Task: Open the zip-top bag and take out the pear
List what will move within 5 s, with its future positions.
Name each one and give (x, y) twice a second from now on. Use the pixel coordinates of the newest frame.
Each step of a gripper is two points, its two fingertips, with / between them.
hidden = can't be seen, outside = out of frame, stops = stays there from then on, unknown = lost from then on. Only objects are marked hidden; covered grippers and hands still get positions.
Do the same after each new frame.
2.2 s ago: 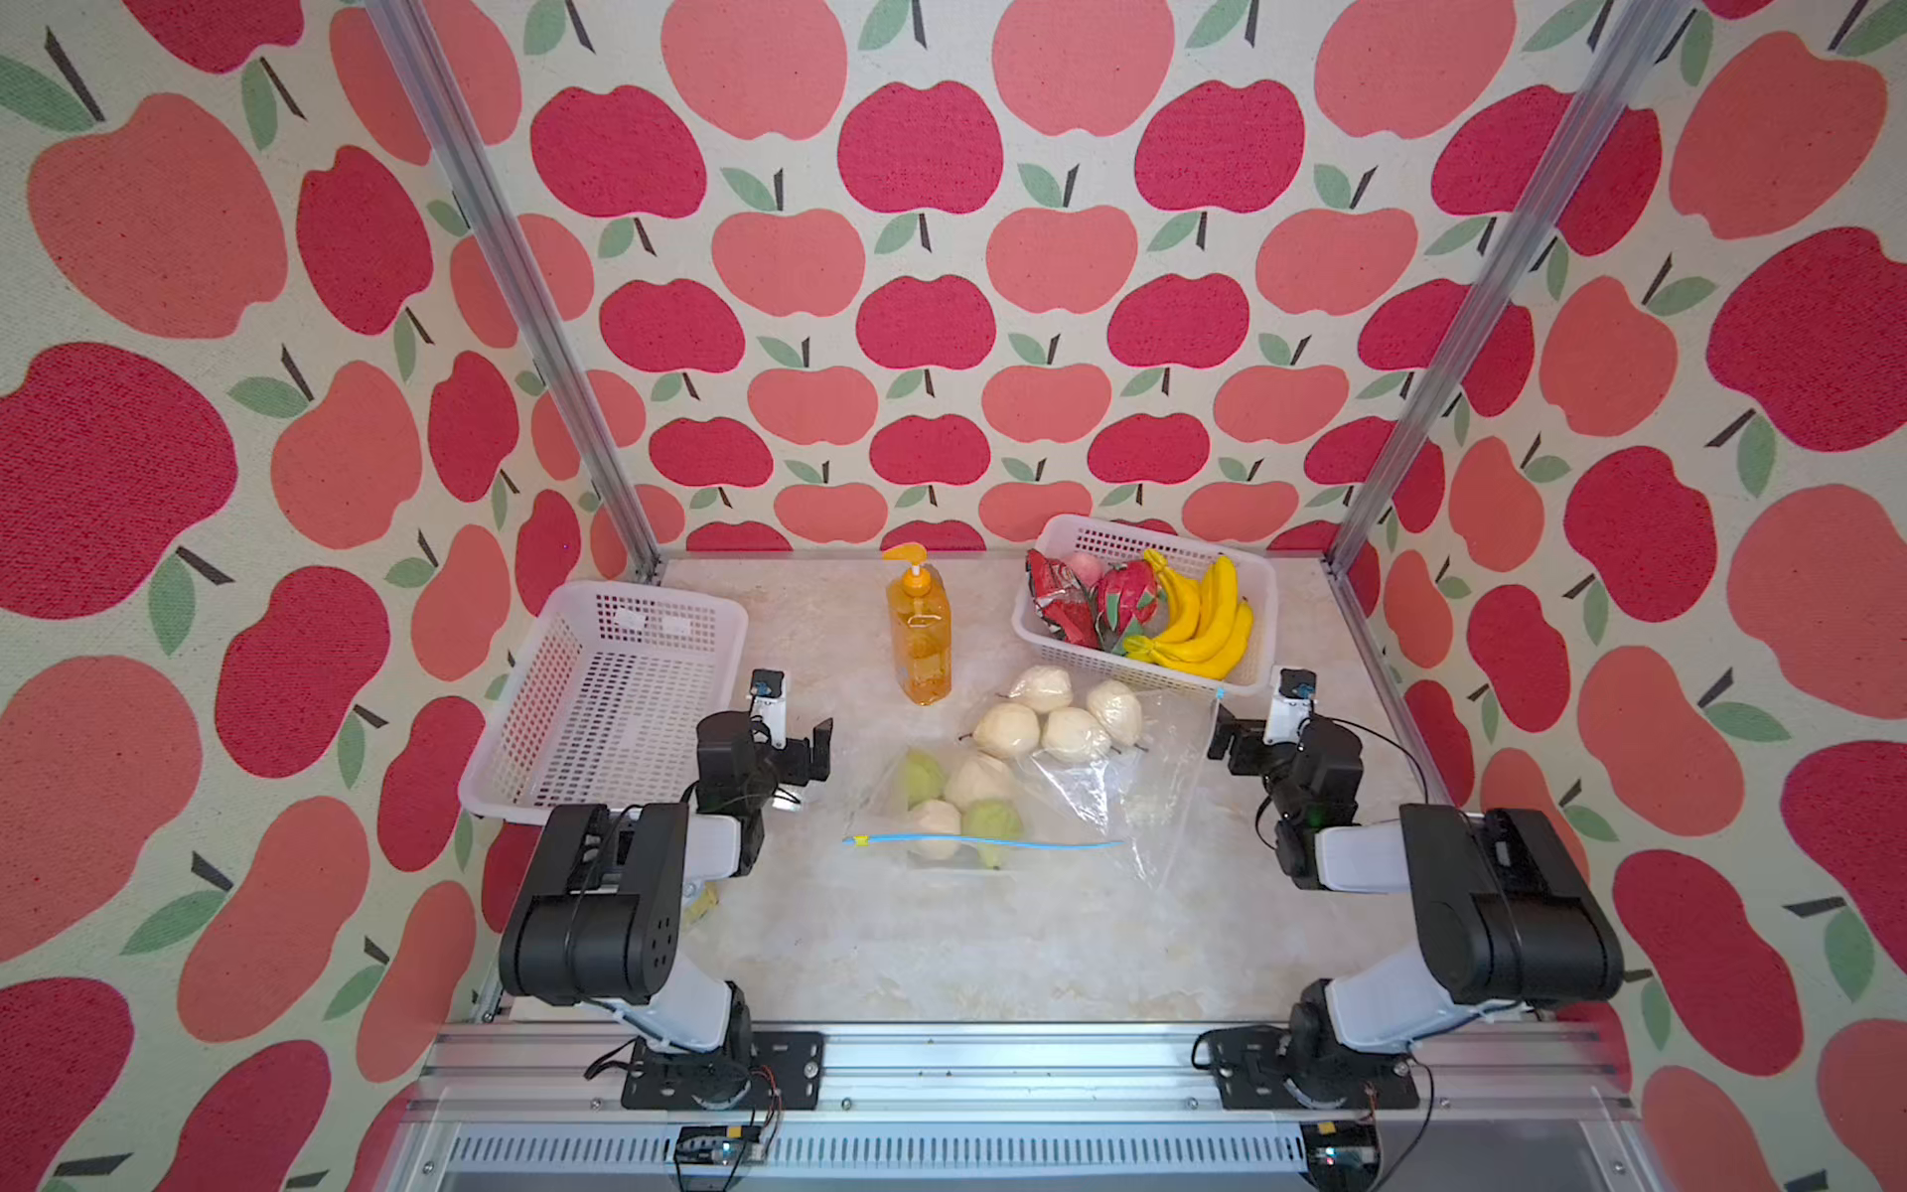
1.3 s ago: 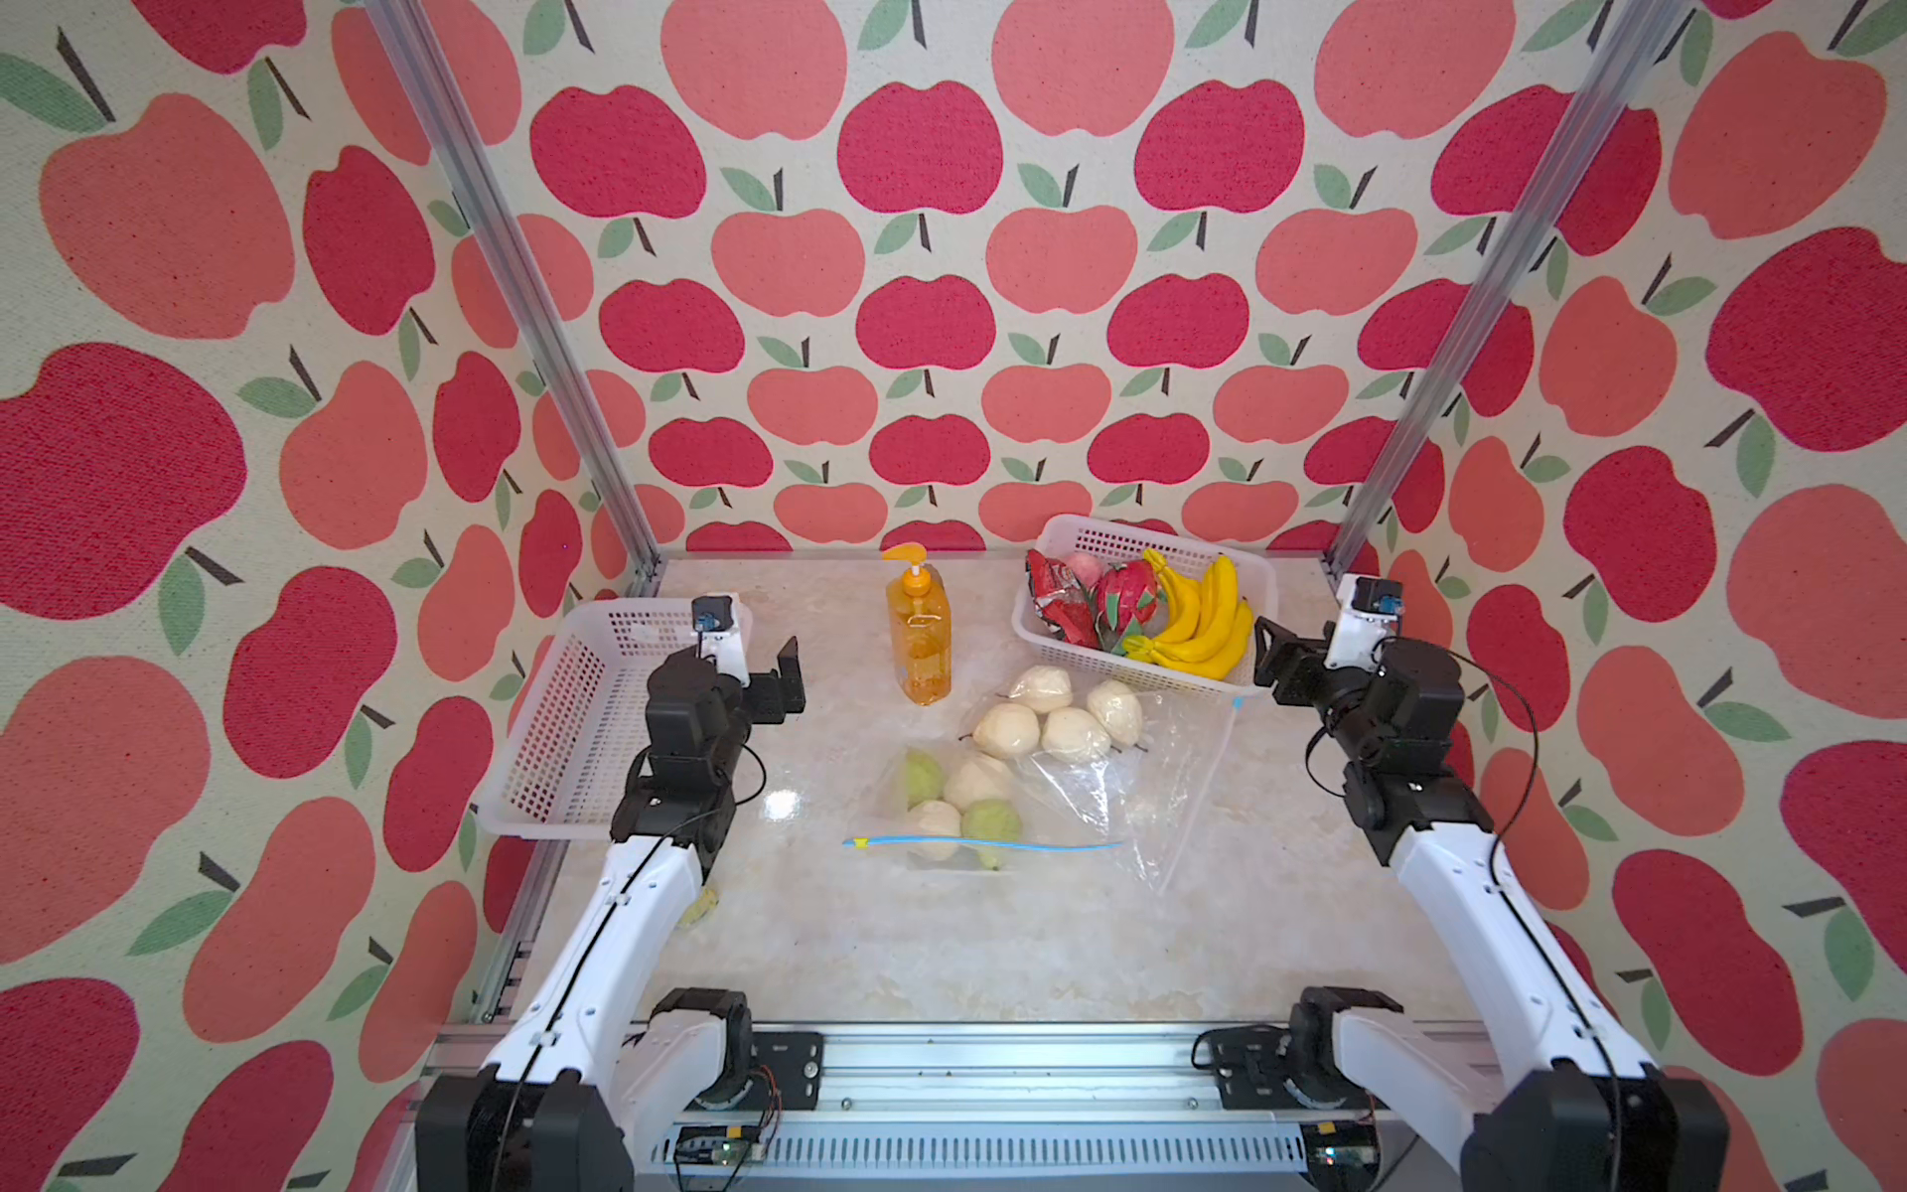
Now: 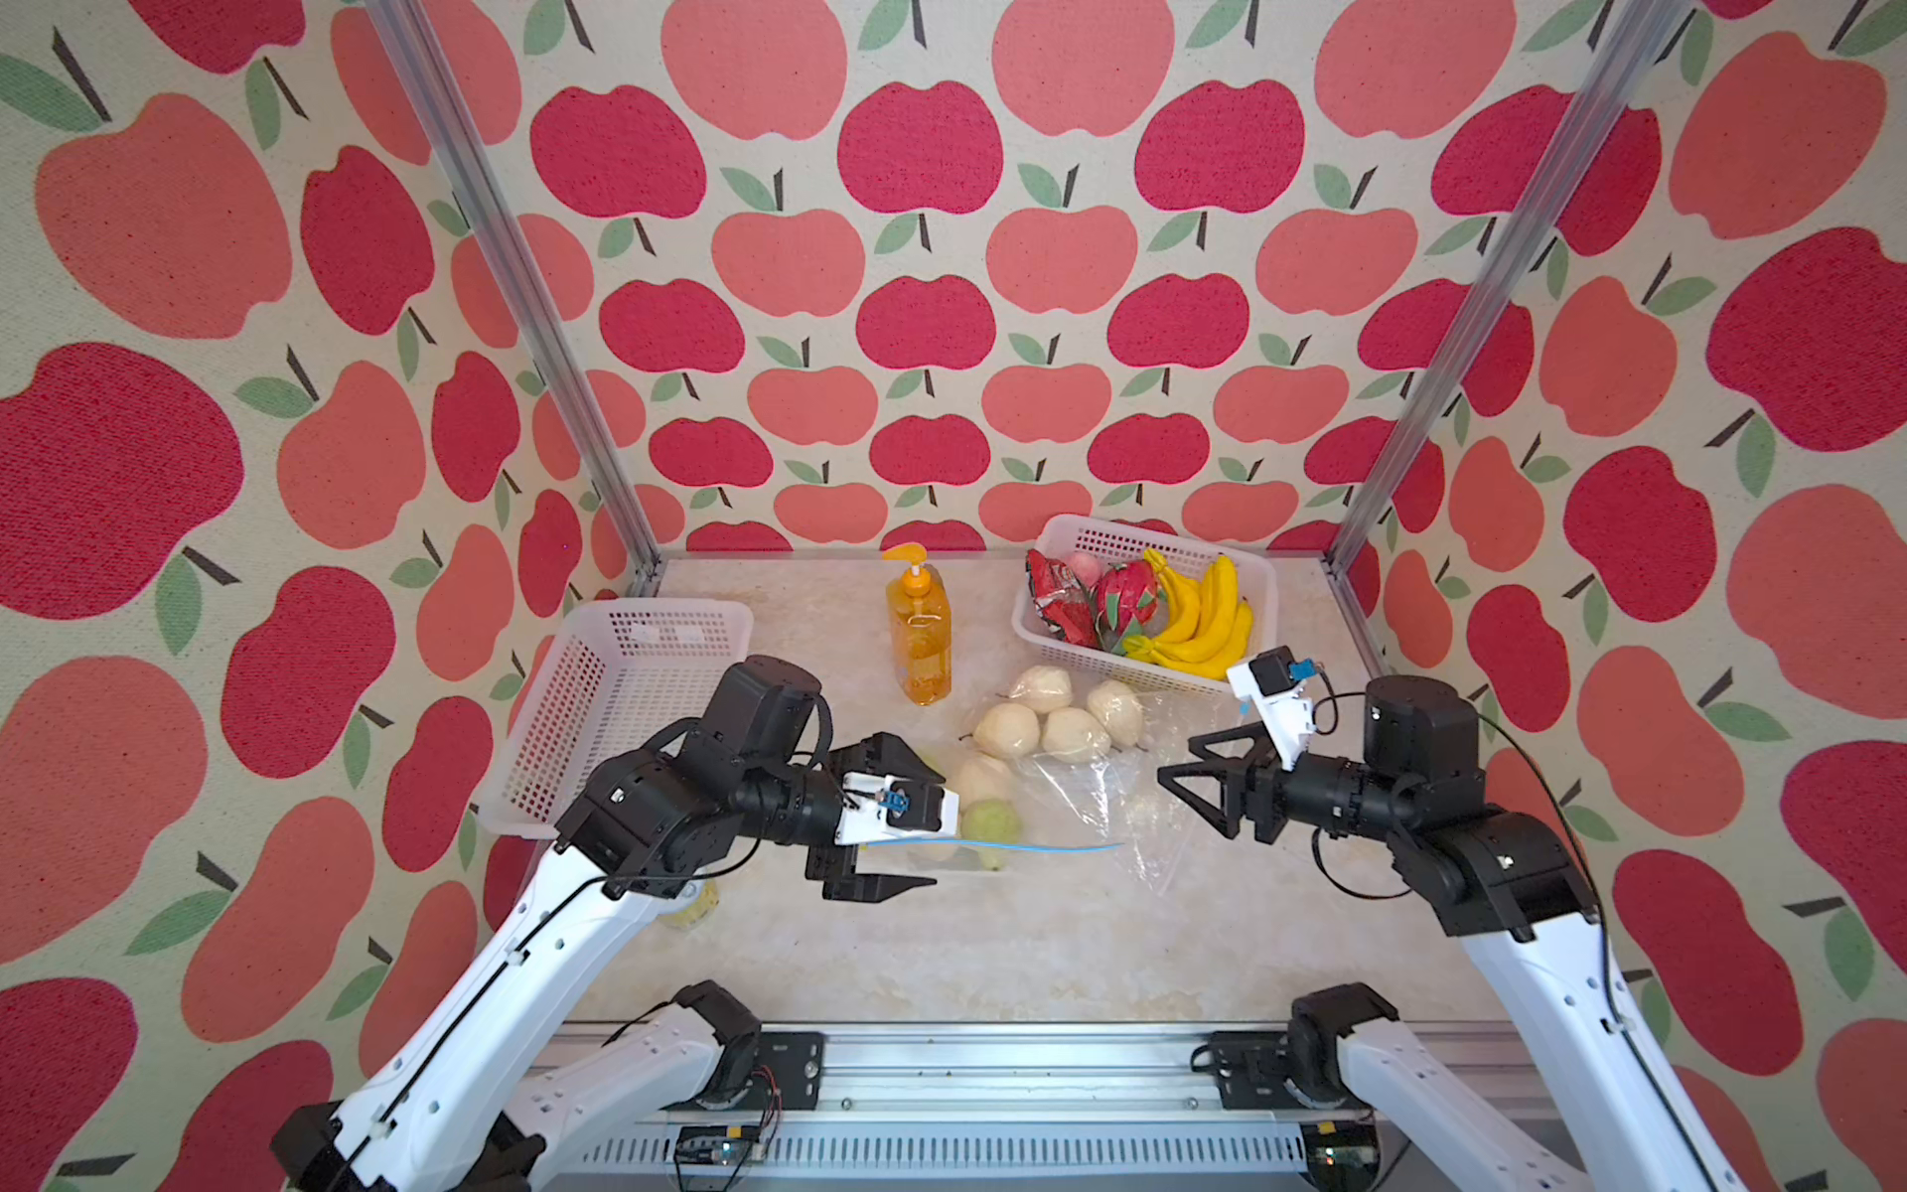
clear zip-top bag with blue zipper: (977, 805) (977, 805) (989, 799) (986, 814) (985, 825) (997, 819) (1015, 803) (1025, 813) (1035, 823) (1034, 812) (1031, 804)
pale yellow pear: (933, 825) (933, 825) (930, 819) (936, 846) (944, 870) (954, 876) (965, 870) (968, 867) (968, 862) (966, 851) (962, 843)
robot's left gripper: (942, 783)/(932, 878) (944, 807)/(939, 840) (962, 753)/(961, 756) (966, 738)/(966, 741) (955, 749)/(955, 752) (903, 629)/(936, 704) (884, 667)/(910, 729) (937, 706)/(940, 724) (963, 718)/(963, 720) (967, 689)/(968, 691) (968, 692)/(968, 694)
robot's right gripper: (1158, 774)/(1188, 748) (1141, 794)/(1166, 752) (1094, 809)/(1104, 748) (1072, 785)/(1085, 719) (1041, 784)/(1044, 729) (1067, 740)/(1067, 740) (1083, 756)/(1083, 755) (1081, 766)/(1081, 765) (995, 712)/(1006, 667) (964, 696)/(975, 673) (951, 680)/(964, 661)

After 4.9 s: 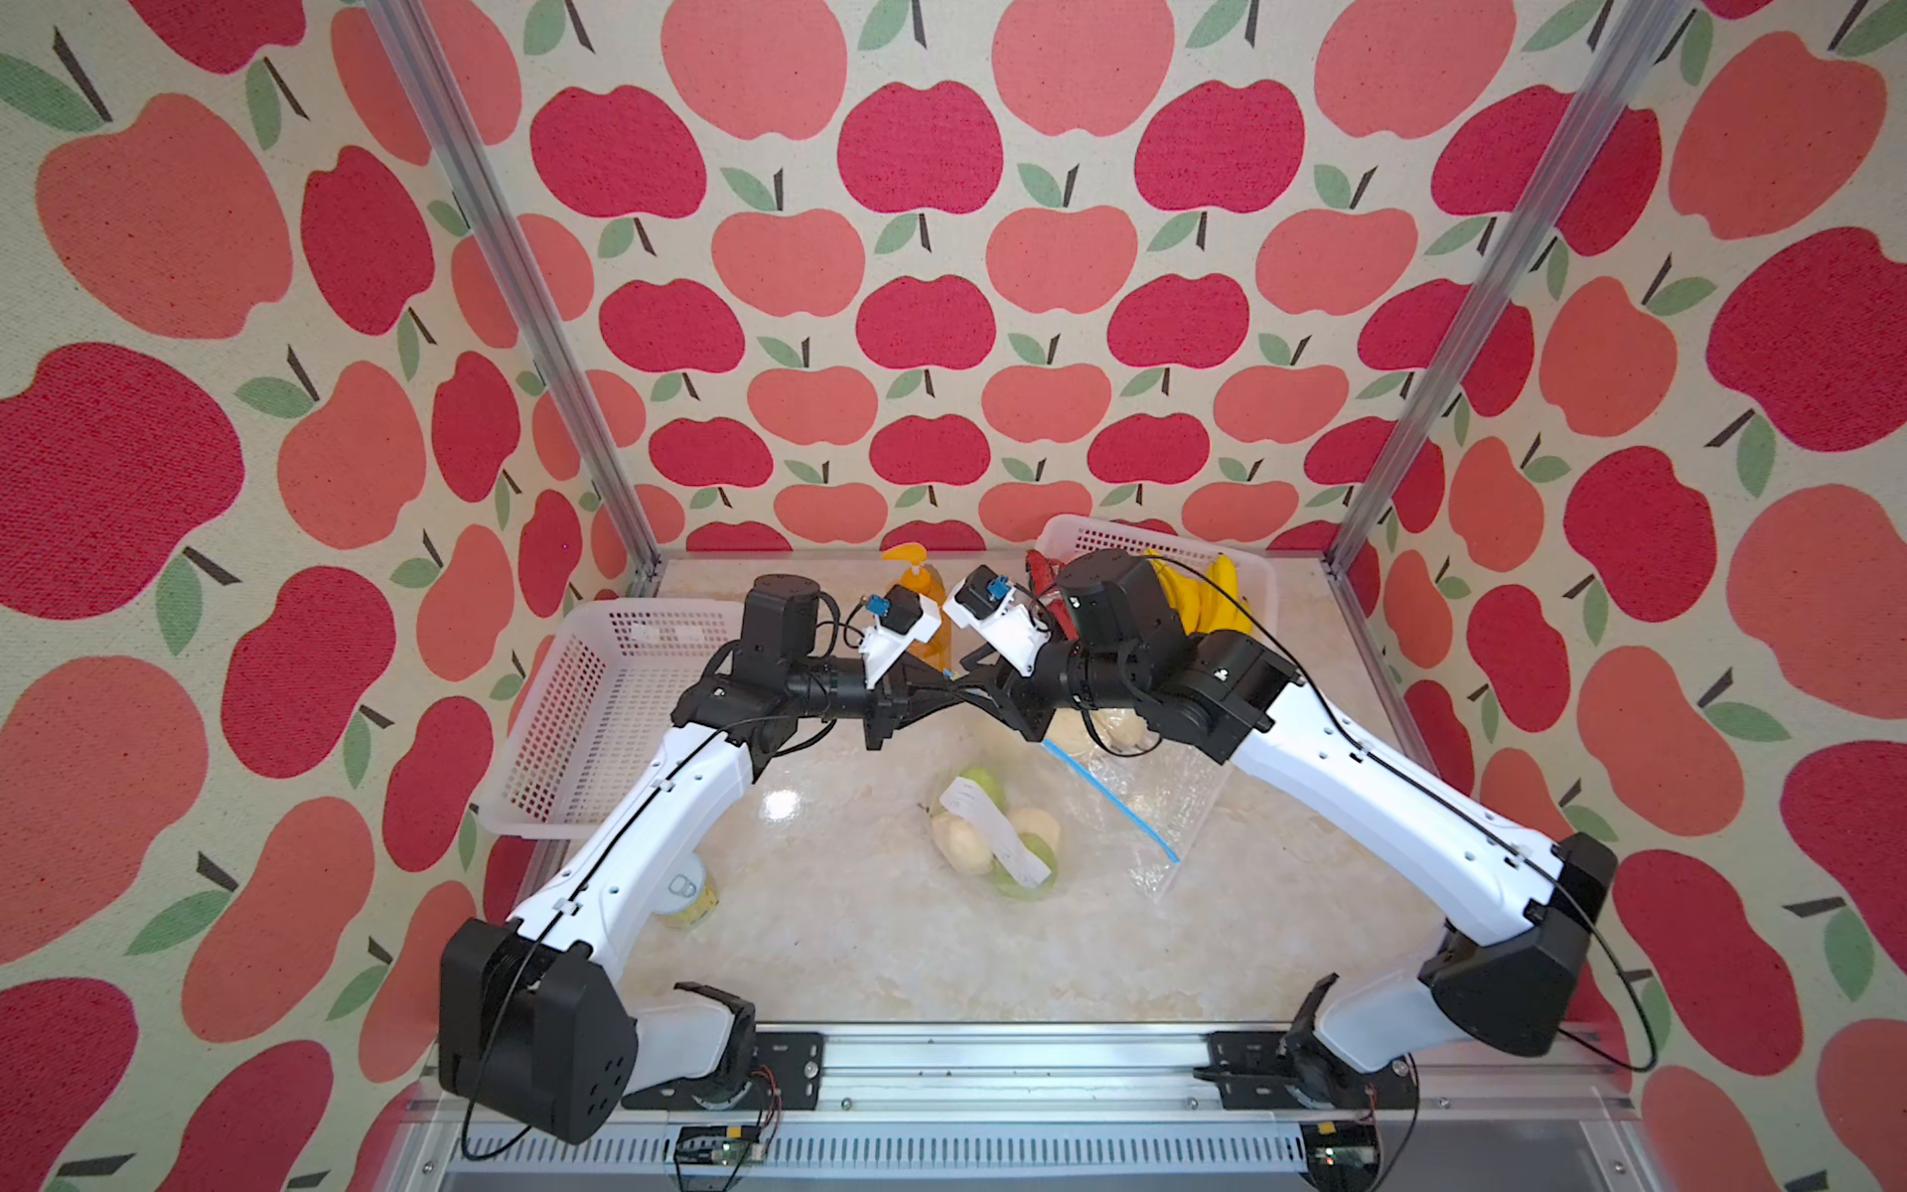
clear zip-top bag with blue zipper: (1031, 805) (1030, 798) (1028, 793) (1027, 804) (1025, 810) (1019, 793) (1001, 750) (1001, 746) (1005, 768) (1013, 799) (1013, 802)
robot's left gripper: (967, 691)/(968, 693) (964, 679)/(965, 680) (967, 680)/(968, 681) (957, 668)/(964, 694) (962, 675)/(966, 692) (960, 674)/(960, 675) (897, 630)/(898, 631) (891, 631)/(892, 632) (922, 651)/(923, 652) (954, 684)/(955, 686) (954, 689)/(954, 691)
robot's right gripper: (953, 682)/(966, 661) (956, 669)/(959, 665) (975, 663)/(979, 659) (978, 685)/(980, 681) (973, 696)/(974, 692) (980, 692)/(982, 687) (1101, 688)/(1104, 683) (1121, 697)/(1124, 693) (1104, 731)/(1127, 694) (1050, 742)/(1066, 718) (1057, 746)/(1058, 746)

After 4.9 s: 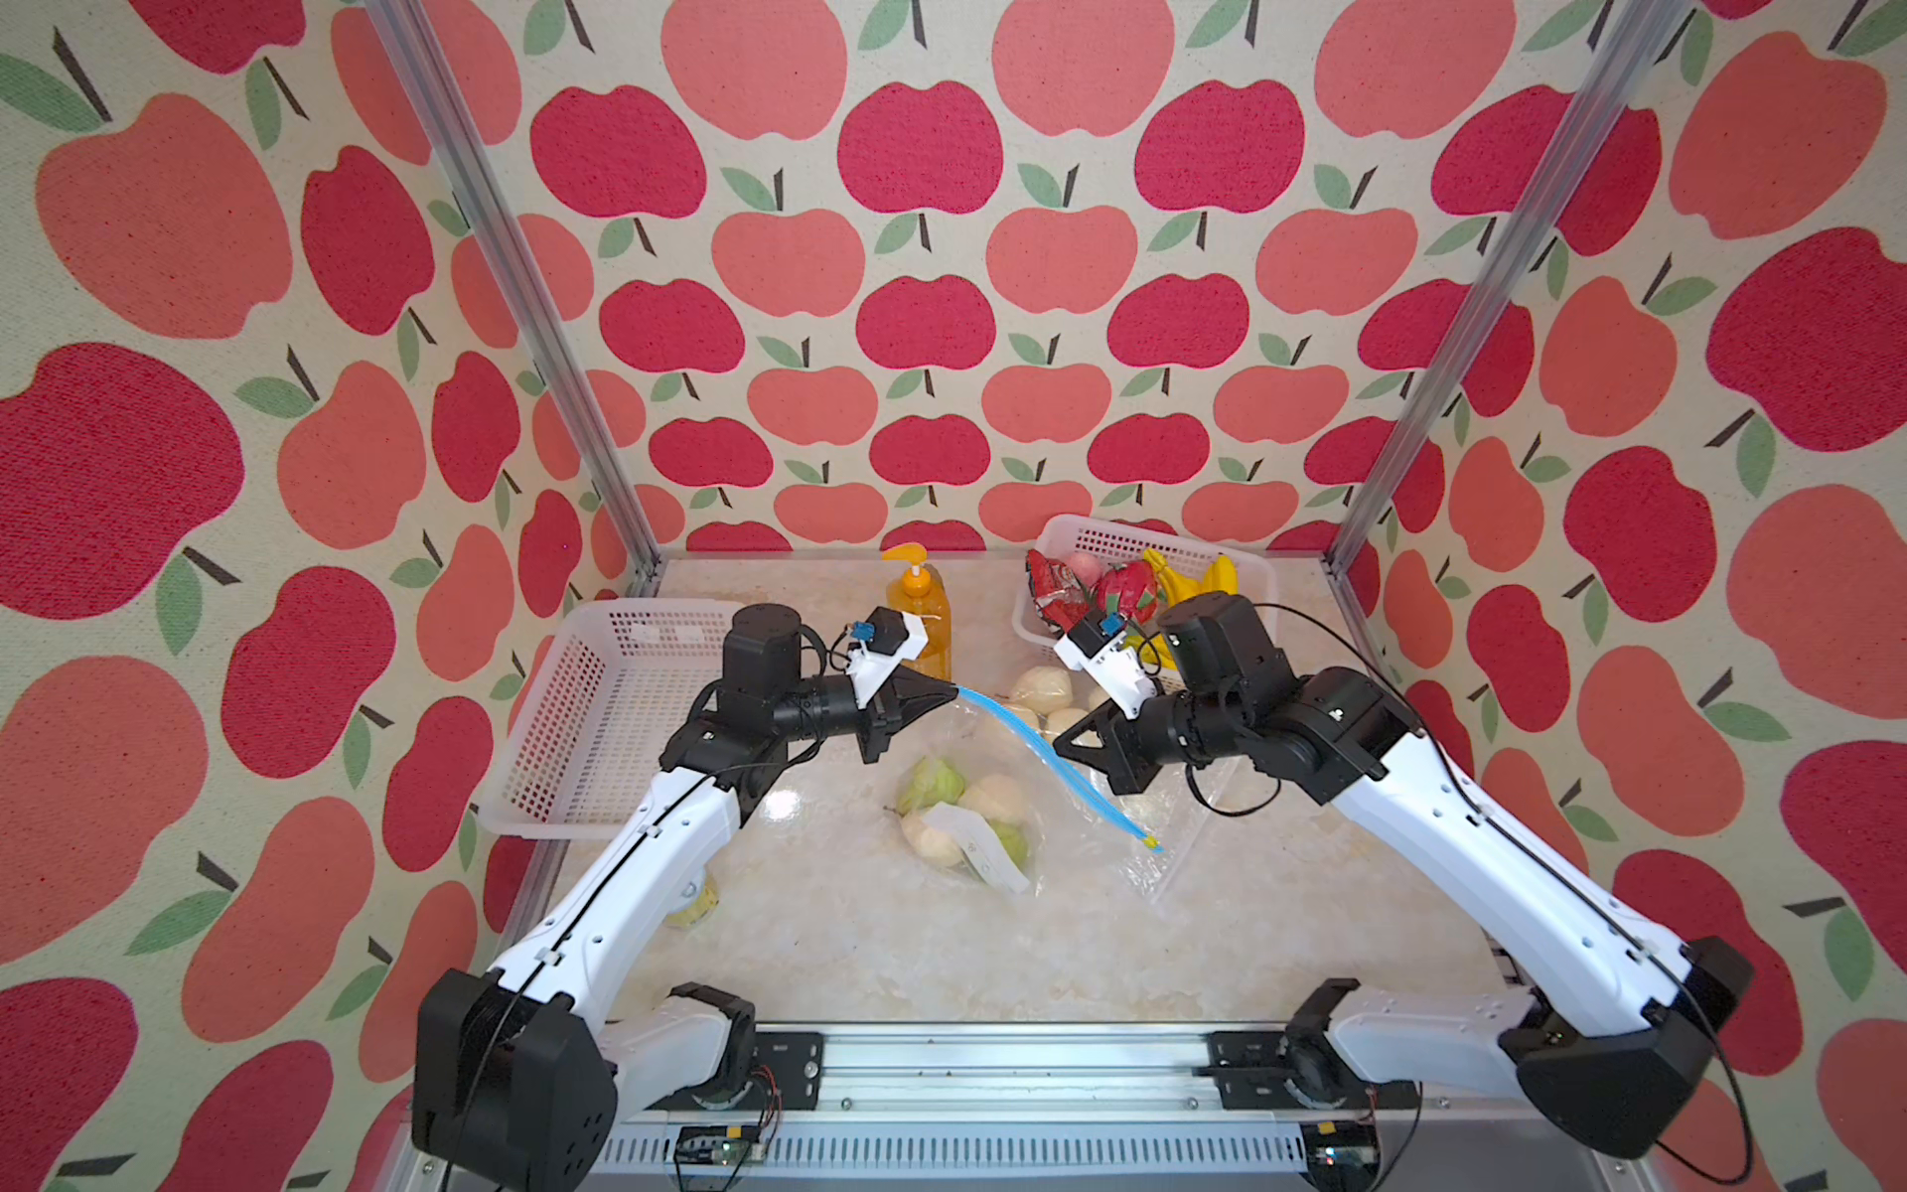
robot's right gripper: (1056, 743)/(1056, 743) (1060, 756)/(1060, 755) (1060, 766)/(1060, 766) (1069, 758)/(1069, 758) (1061, 768)/(1061, 768) (1074, 755)/(1074, 755) (1079, 754)/(1080, 754) (1076, 771)/(1076, 771) (1064, 787)/(1064, 787) (1034, 789)/(1061, 767) (1009, 798)/(1033, 776)

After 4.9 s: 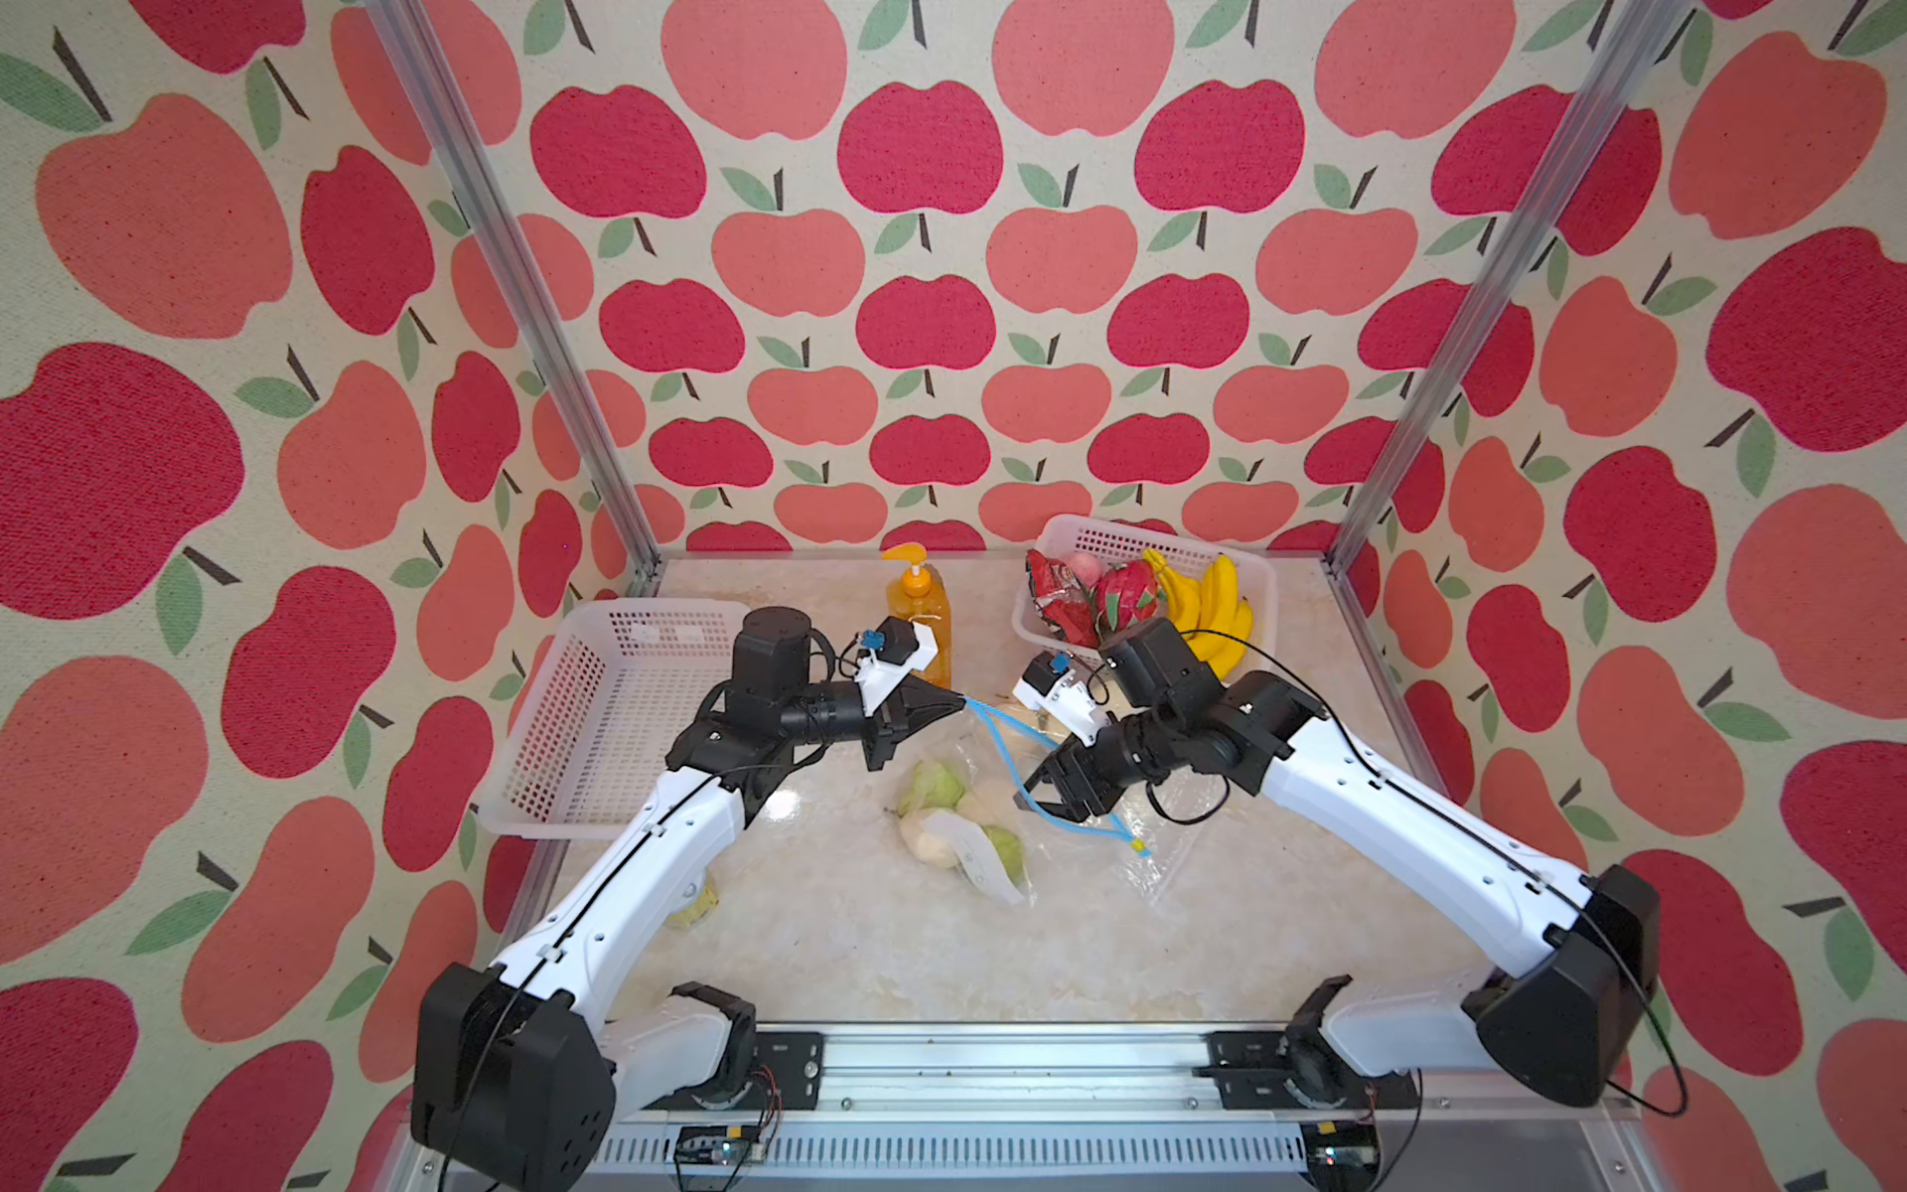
clear zip-top bag with blue zipper: (1013, 805) (1007, 805) (977, 787) (1007, 828) (1037, 828) (1040, 834) (1040, 834) (1040, 837) (1048, 840) (1049, 842) (1036, 826)
pale yellow pear: (933, 837) (933, 837) (948, 840) (983, 876) (986, 882) (989, 885) (989, 885) (989, 885) (992, 888) (992, 890) (981, 867)
robot's left gripper: (962, 700)/(962, 702) (963, 702)/(964, 704) (983, 704)/(984, 706) (1042, 751)/(1042, 753) (1044, 713)/(1065, 770) (938, 718)/(977, 742) (926, 734)/(964, 749) (920, 752)/(959, 762) (918, 778)/(957, 780) (928, 816)/(964, 814) (968, 810)/(970, 810)
robot's right gripper: (1016, 795)/(1040, 774) (993, 791)/(1024, 768) (975, 716)/(1018, 694) (1045, 748)/(1087, 733) (1100, 779)/(1143, 785) (1155, 769)/(1183, 797) (1143, 762)/(1160, 798) (1132, 754)/(1152, 795) (1147, 782)/(1147, 782) (1161, 821)/(1161, 821) (1156, 805)/(1157, 805)

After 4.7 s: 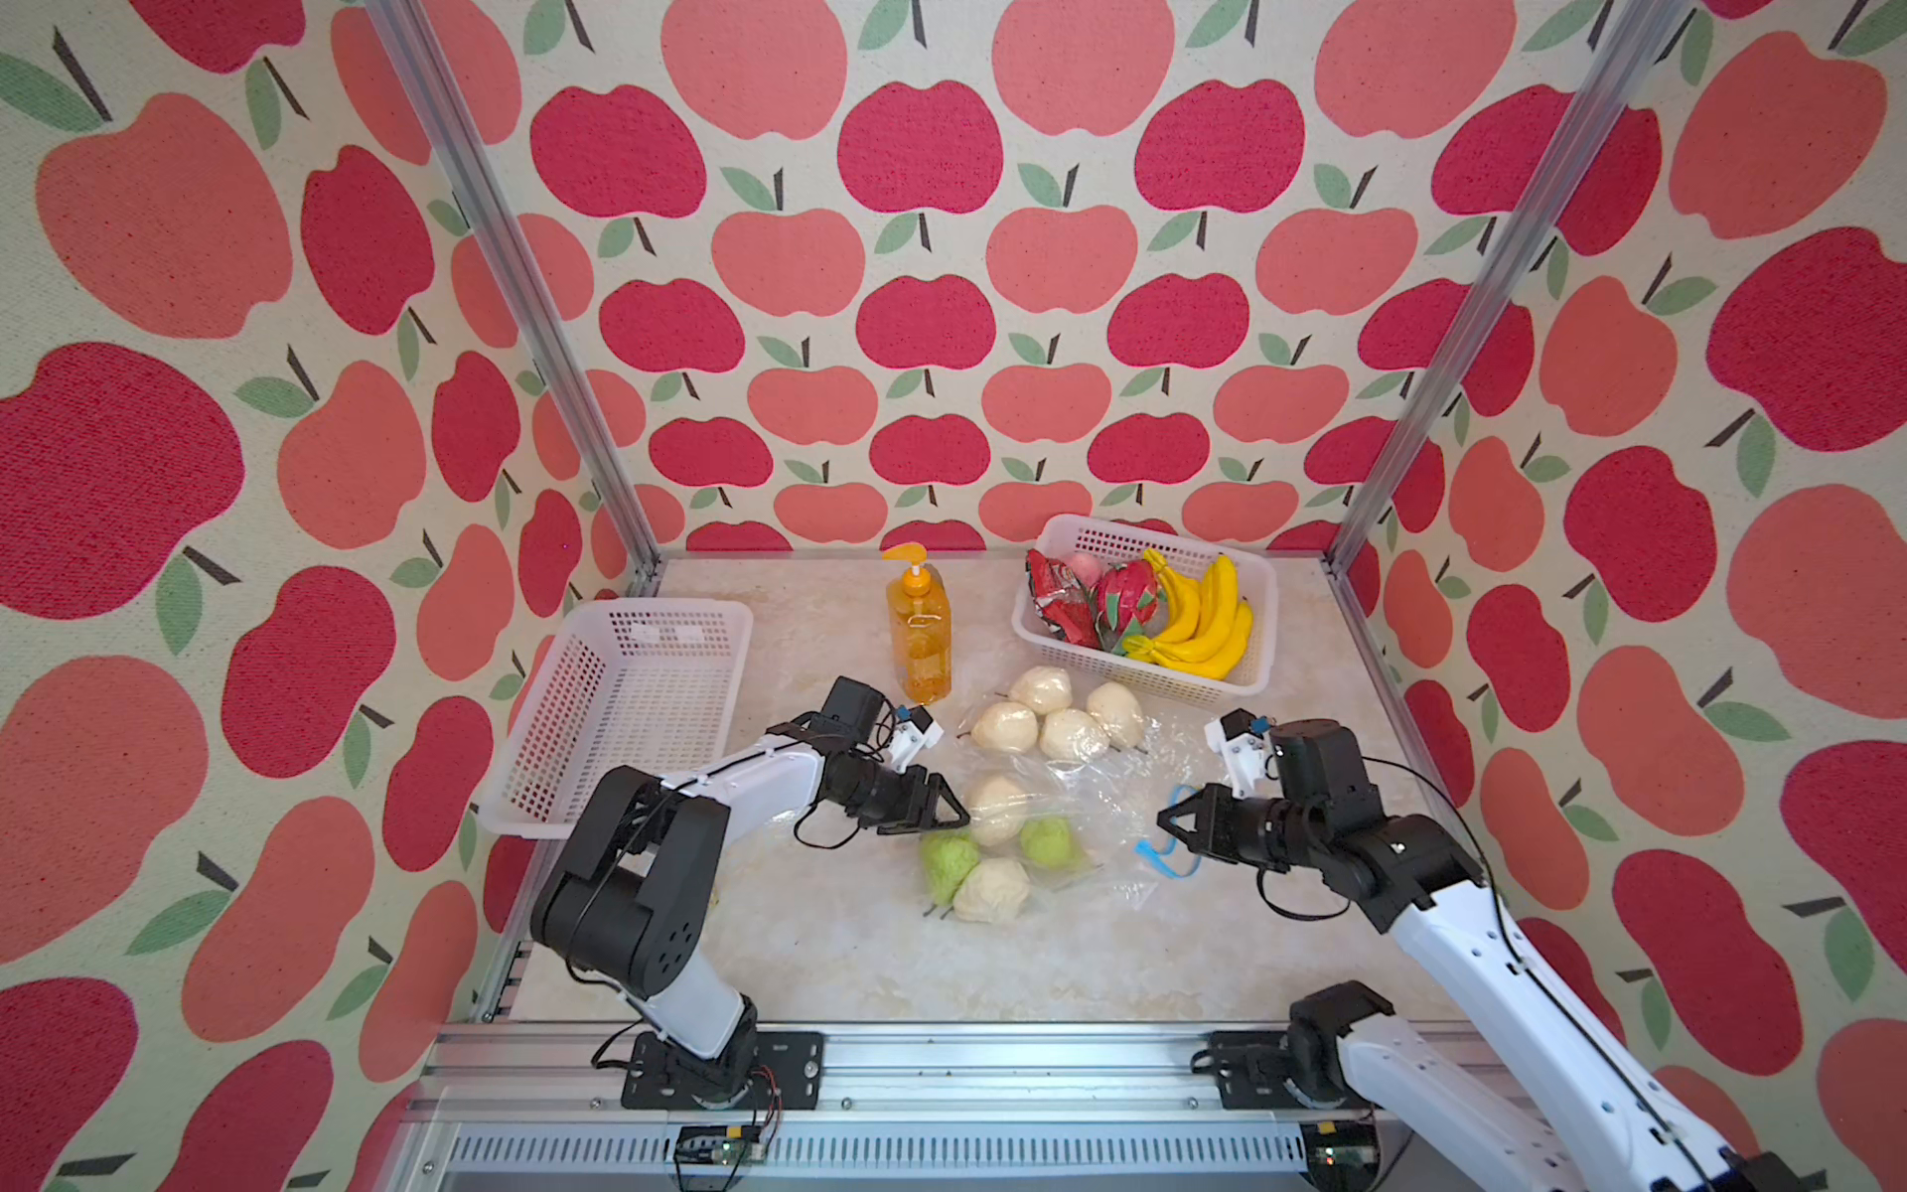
clear zip-top bag with blue zipper: (1049, 843) (1028, 814) (1000, 779) (969, 775) (959, 779) (957, 778) (957, 775) (957, 767) (959, 774) (966, 790) (967, 792)
pale yellow pear: (992, 891) (973, 851) (947, 809) (919, 803) stops
robot's left gripper: (939, 826)/(968, 822) (964, 771)/(965, 771) (906, 729)/(907, 729) (854, 711)/(883, 710) (909, 680)/(943, 718) (957, 683)/(980, 729) (987, 703)/(988, 706) (984, 703)/(985, 704) (986, 702)/(987, 704) (930, 664)/(969, 704) (852, 738)/(894, 738)
robot's right gripper: (1159, 818)/(1160, 818) (1137, 770)/(1137, 770) (1095, 734)/(1096, 734) (1030, 713)/(1030, 713) (1008, 691)/(1008, 691) (1002, 695)/(1002, 695) (987, 698)/(1002, 699) (1056, 738)/(1064, 740) (1028, 760)/(1066, 772) (1016, 767)/(1056, 775) (1012, 773)/(1050, 781)

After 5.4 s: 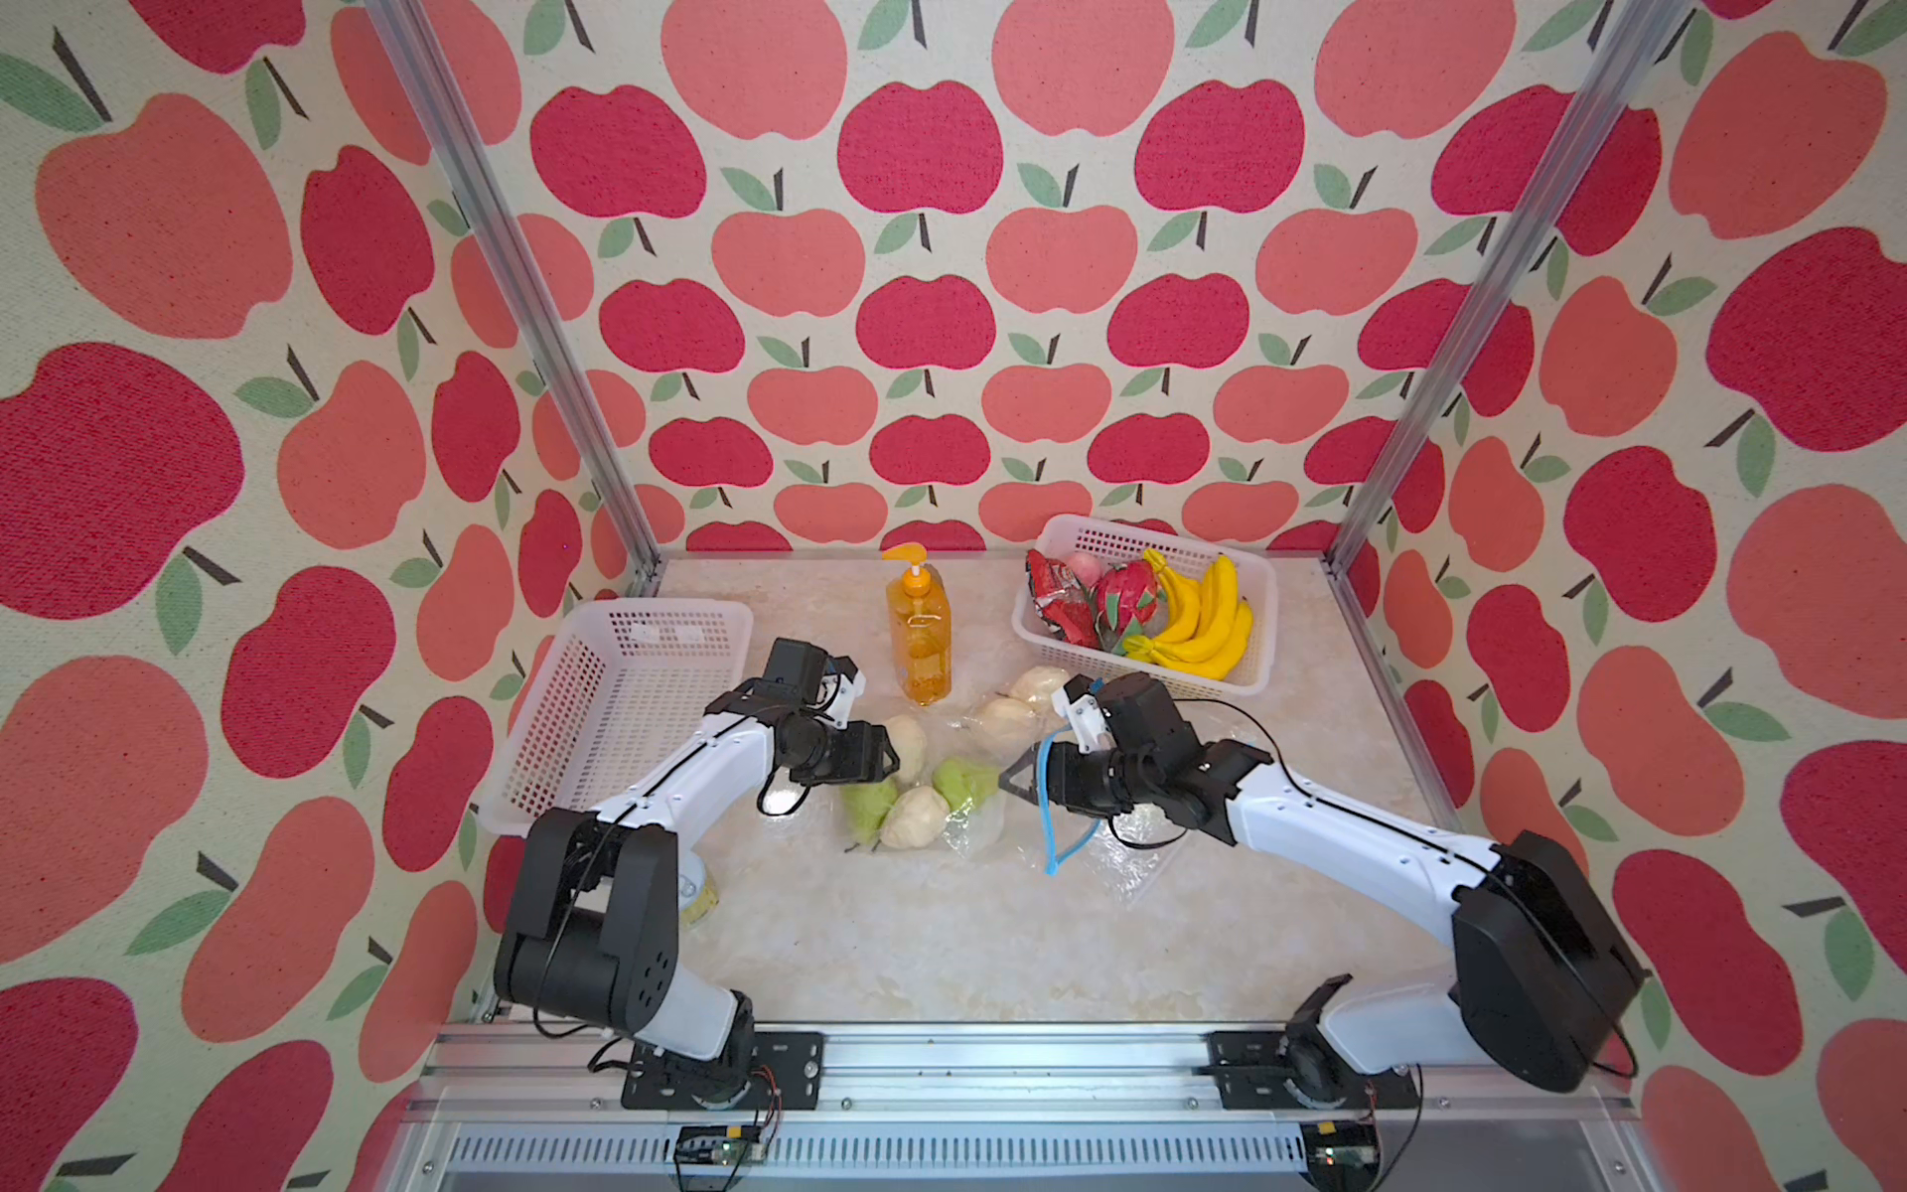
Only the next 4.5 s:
clear zip-top bag with blue zipper: (968, 793) (977, 805) (977, 811) (977, 811) (980, 818) (981, 822) (982, 829) stops
pale yellow pear: (915, 819) (939, 834) (942, 837) (942, 837) (976, 850) (981, 852) (983, 849) (1001, 840) (1019, 831) (1106, 797)
robot's left gripper: (853, 769)/(898, 766) (885, 787)/(915, 787) (857, 738)/(903, 743) (913, 793)/(915, 793) (947, 840)/(949, 840) (950, 821)/(952, 821) (958, 853)/(959, 853) (981, 857)/(983, 857) (975, 854)/(976, 854) (962, 849)/(971, 849)
robot's right gripper: (1002, 774)/(1041, 786) (999, 789)/(1041, 807) (1007, 785)/(1050, 803) (1008, 786)/(1050, 804) (1006, 796)/(1048, 815) (1006, 811)/(1050, 827) (1006, 829)/(1050, 844) (1008, 835)/(1056, 850) (1019, 835)/(1062, 847) (1119, 788)/(1159, 805)

